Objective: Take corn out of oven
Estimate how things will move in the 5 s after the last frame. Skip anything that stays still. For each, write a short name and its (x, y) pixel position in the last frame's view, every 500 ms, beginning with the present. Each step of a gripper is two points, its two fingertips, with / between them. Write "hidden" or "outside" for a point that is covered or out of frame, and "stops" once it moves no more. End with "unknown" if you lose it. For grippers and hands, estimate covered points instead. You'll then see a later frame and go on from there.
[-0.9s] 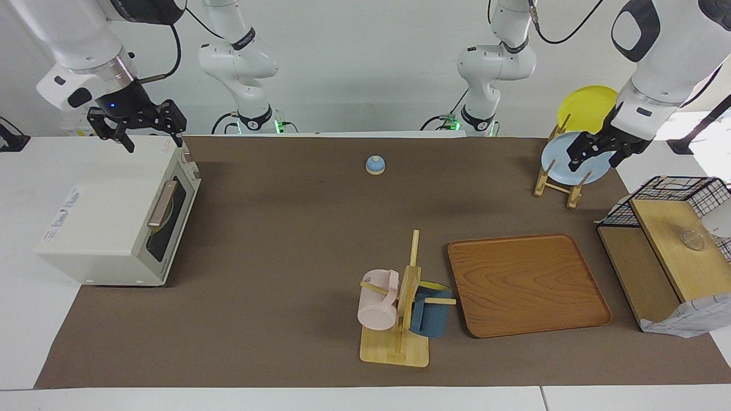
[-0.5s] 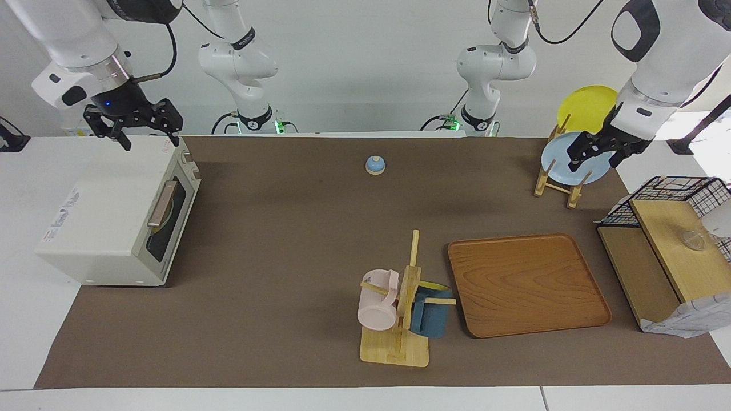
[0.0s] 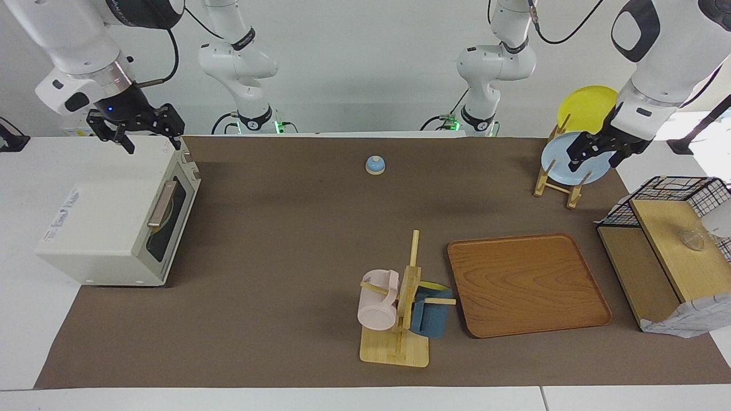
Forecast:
oven door with handle: (169, 218) (169, 218) (169, 218) (174, 220) (197, 230) (206, 236) stops
light green plate: hidden hidden hidden hidden (163, 217) (165, 218) (169, 218) (193, 216) (282, 209) (353, 209) (372, 217)
yellow corn cob: hidden hidden hidden hidden (177, 208) (179, 211) (179, 216) (196, 216) (279, 208) (349, 207) (377, 214)
robot's right gripper: (133, 150)/(176, 147) (168, 189)/(180, 188) (162, 196)/(163, 196) (170, 205)/(171, 205) (229, 241)/(229, 241) (230, 245)/(241, 244) (195, 214)/(219, 215) (200, 218)/(210, 218) (273, 209)/(275, 209) (401, 214)/(402, 215) (405, 216)/(422, 220)

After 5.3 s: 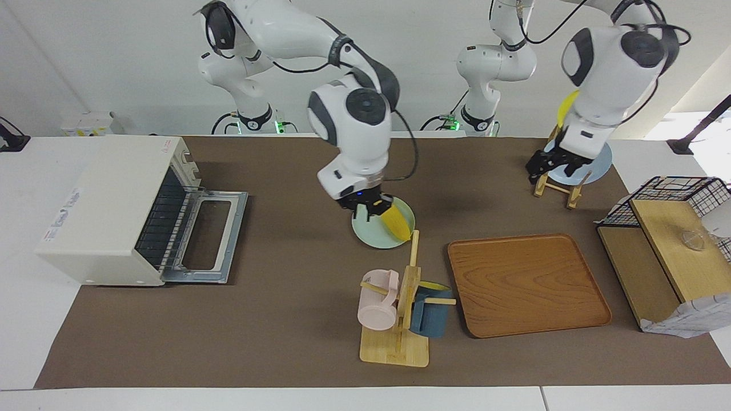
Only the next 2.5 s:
oven door with handle: (207, 236) (206, 236) (203, 234) (192, 229) (172, 220) (169, 218)
yellow corn cob: (392, 217) (393, 218) (404, 222) (431, 233) (516, 267) (535, 286)
robot's left gripper: (518, 187)/(550, 179) (404, 218)/(429, 207) (377, 224)/(401, 215) (419, 236)/(436, 231) (518, 269)/(535, 266) (521, 286)/(544, 284)
robot's right gripper: (342, 219)/(354, 222) (264, 233)/(265, 233) (242, 238)/(242, 238) (223, 226)/(224, 226) (152, 185)/(178, 185) (141, 138)/(184, 136)

